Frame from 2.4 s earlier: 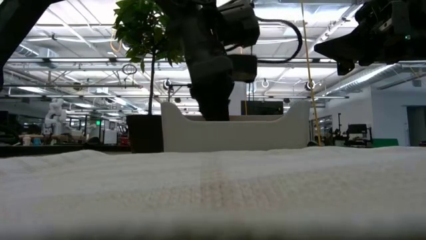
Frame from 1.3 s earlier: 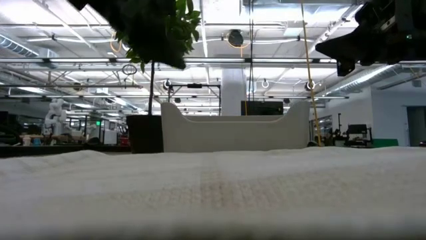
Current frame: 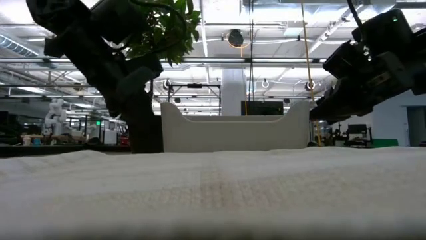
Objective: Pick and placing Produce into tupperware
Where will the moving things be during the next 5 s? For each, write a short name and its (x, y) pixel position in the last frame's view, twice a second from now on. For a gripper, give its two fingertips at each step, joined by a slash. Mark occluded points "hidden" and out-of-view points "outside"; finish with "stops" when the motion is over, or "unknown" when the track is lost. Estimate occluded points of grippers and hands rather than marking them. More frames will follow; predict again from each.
robot's left gripper: (166, 133)/(166, 133) (178, 143)/(178, 143) (177, 143)/(177, 143) (177, 144)/(177, 144) (172, 148)/(172, 148) (160, 148)/(160, 148) (151, 106)/(151, 106) (136, 85)/(136, 85) (113, 61)/(113, 61) (107, 63)/(107, 63) (100, 53)/(100, 53)
robot's right gripper: (305, 117)/(305, 117) (293, 118)/(293, 118) (289, 119)/(289, 119) (290, 119)/(290, 119) (293, 126)/(293, 126) (301, 116)/(301, 116) (311, 93)/(311, 93) (309, 77)/(309, 77) (320, 57)/(320, 57) (329, 58)/(329, 58) (330, 59)/(330, 59)

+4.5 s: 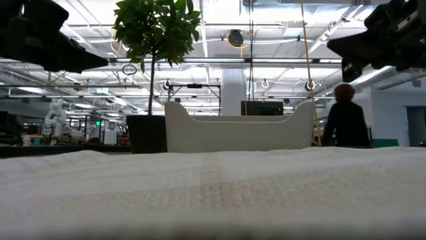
robot's left gripper: (107, 63)/(107, 63) (100, 53)/(100, 53) (93, 47)/(93, 47) (99, 55)/(99, 55) (101, 60)/(101, 60) stops

